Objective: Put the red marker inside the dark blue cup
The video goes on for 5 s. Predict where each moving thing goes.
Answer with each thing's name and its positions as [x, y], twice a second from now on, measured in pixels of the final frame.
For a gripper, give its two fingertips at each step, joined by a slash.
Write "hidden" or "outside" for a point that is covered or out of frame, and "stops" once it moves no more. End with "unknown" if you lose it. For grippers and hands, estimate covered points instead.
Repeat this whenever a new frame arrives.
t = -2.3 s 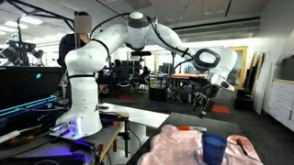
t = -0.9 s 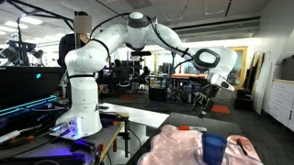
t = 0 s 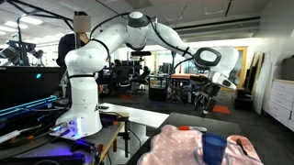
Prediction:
gripper: [202, 117]/[196, 111] [206, 118]/[199, 112] [207, 120]/[200, 114] [206, 119]/[199, 113] [202, 116]/[196, 110] [198, 116]/[192, 110] [200, 117]/[193, 111] [198, 120]/[191, 114] [200, 123]/[192, 116] [205, 127]/[196, 119] [207, 132]/[197, 124]

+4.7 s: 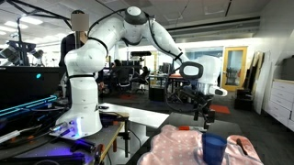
red marker: [192, 129] [192, 129] [192, 129] [194, 128] [196, 127] [200, 123] [206, 119] [218, 113] [228, 107] [234, 102] [237, 99]
gripper: [206, 129]/[196, 121] [207, 133]/[197, 125] [205, 135]/[199, 129] [204, 133]/[202, 131] [205, 132]/[204, 130] [212, 125]/[210, 124] [219, 121]/[217, 119] [231, 114]/[229, 113] [244, 104]/[242, 104] [251, 96]/[248, 96] [253, 93]/[251, 93]

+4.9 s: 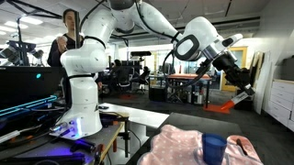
red marker: [237, 99] [237, 99] [236, 98] [232, 97] [231, 96] [230, 97] [229, 99] [234, 96] [243, 89] [247, 86] [244, 89]
gripper: [253, 94]/[250, 94] [253, 91]/[250, 91] [252, 89]/[249, 90] [247, 88]/[245, 88] [244, 86]/[242, 87] [246, 86]/[243, 87] [244, 89]/[241, 90] [249, 87]/[246, 87] [260, 74]/[256, 75] [263, 72]/[259, 73] [261, 75]/[258, 76]

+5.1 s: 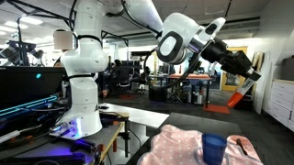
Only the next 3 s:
red marker: [243, 90] [241, 98] [234, 111] [224, 130] [219, 145] stops
gripper: [259, 78]/[256, 79] [258, 87]/[255, 88] [250, 99]/[250, 99] [235, 121]/[236, 121] [226, 125]/[231, 124] [226, 99]/[234, 101] [225, 101]/[234, 103]

